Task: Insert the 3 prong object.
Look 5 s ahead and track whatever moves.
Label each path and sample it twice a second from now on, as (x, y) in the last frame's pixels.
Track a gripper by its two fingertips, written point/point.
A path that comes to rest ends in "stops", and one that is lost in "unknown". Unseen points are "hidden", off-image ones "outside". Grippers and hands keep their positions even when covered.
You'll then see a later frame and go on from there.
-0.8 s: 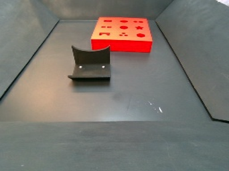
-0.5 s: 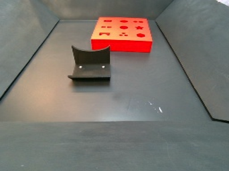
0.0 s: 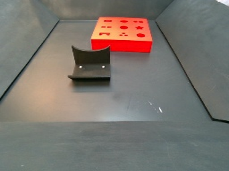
brown three-prong peg: hidden (120, 3) (122, 8) (123, 13) (121, 17) (122, 18) (124, 20) (123, 24) (123, 26) (122, 26) (119, 27)
robot gripper: outside outside outside (117, 14)/(131, 14) (114, 15)/(128, 15) (116, 16)/(130, 17) (117, 19)/(131, 20) (116, 23)/(130, 24) (117, 26)/(130, 27) (115, 27)/(128, 28) (113, 27)/(126, 28)

